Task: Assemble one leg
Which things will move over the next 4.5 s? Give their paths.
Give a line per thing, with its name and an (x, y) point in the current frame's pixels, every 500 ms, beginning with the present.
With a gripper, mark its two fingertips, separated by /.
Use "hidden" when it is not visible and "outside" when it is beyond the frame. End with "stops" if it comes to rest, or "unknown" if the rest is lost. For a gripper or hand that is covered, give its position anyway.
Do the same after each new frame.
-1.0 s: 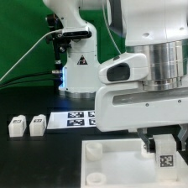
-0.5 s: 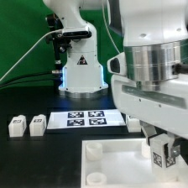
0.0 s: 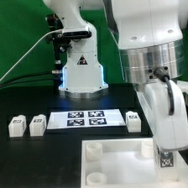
gripper: (161, 146)/(166, 154) (157, 146)/(177, 161) (149, 150)/outside (146, 153)/(186, 149) (157, 151)/(177, 152) (162, 148)/(172, 156) (168, 147)/(168, 156) (168, 144)/(166, 160) (176, 129)/(177, 146) (177, 129)/(177, 147)

